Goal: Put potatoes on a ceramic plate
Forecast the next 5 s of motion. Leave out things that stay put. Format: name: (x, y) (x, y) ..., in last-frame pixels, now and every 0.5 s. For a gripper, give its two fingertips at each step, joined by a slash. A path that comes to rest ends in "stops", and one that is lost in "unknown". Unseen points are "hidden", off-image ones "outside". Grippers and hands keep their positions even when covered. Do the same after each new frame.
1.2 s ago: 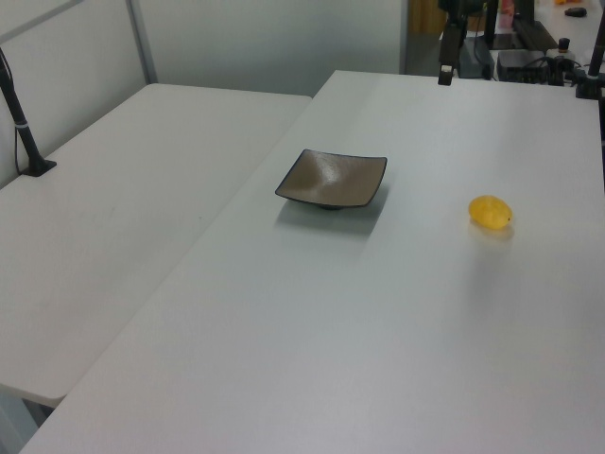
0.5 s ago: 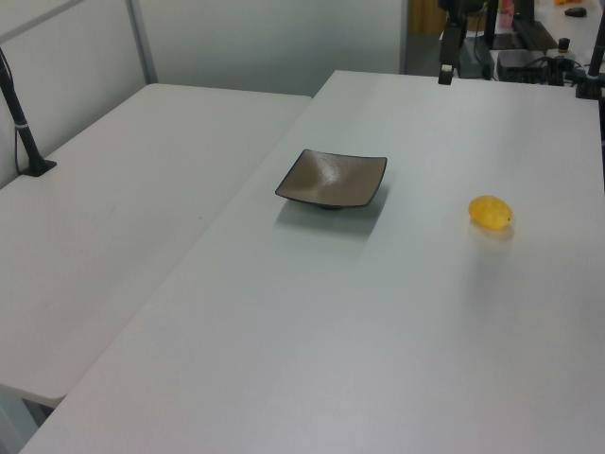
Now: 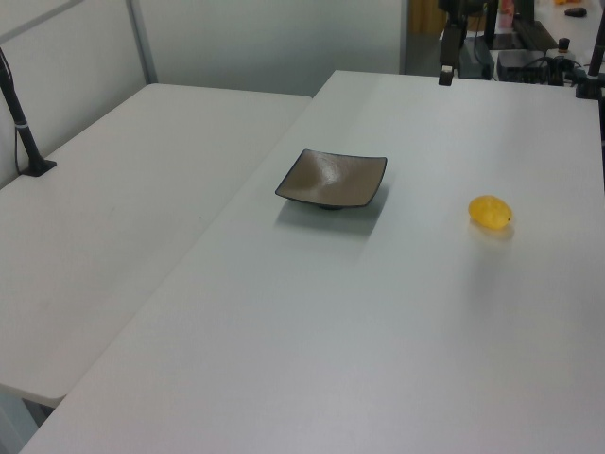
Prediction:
yellow potato: (491, 213) (491, 213) (491, 213) (491, 213) (491, 213) (491, 213) (491, 213) (491, 213) (490, 212) (481, 194) (465, 147)
gripper: (451, 70)/(445, 86) (453, 81)/(448, 98) (483, 86)/(480, 102) (504, 110)/(502, 128) (517, 144)/(516, 164) (505, 170)/(500, 192) (498, 186)/(488, 207) (495, 204)/(484, 228) (493, 213)/(484, 232) (484, 204)/(475, 222) (467, 147)/(456, 164)

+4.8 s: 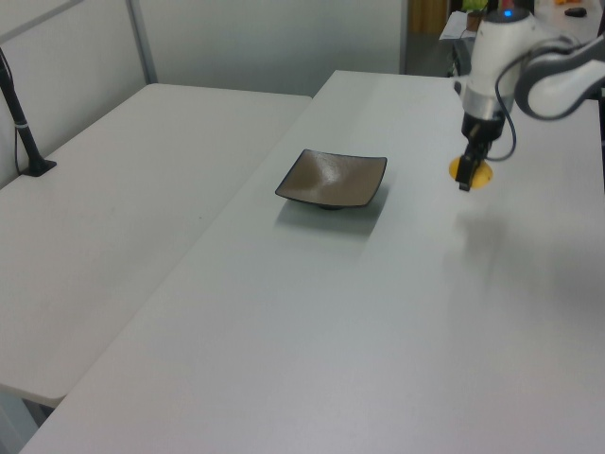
yellow potato: (471, 172) (456, 108) (444, 74) (405, 93) (358, 115) (341, 144) (335, 163) (332, 177) stops
gripper: (474, 174)/(463, 191) (459, 112)/(449, 127) (447, 82)/(438, 96) (405, 100)/(398, 114) (359, 121)/(350, 136) (341, 150)/(332, 165) (335, 169)/(326, 185) (337, 166)/(325, 186) (340, 147)/(329, 168) (399, 82)/(389, 100) (476, 36)/(466, 52)

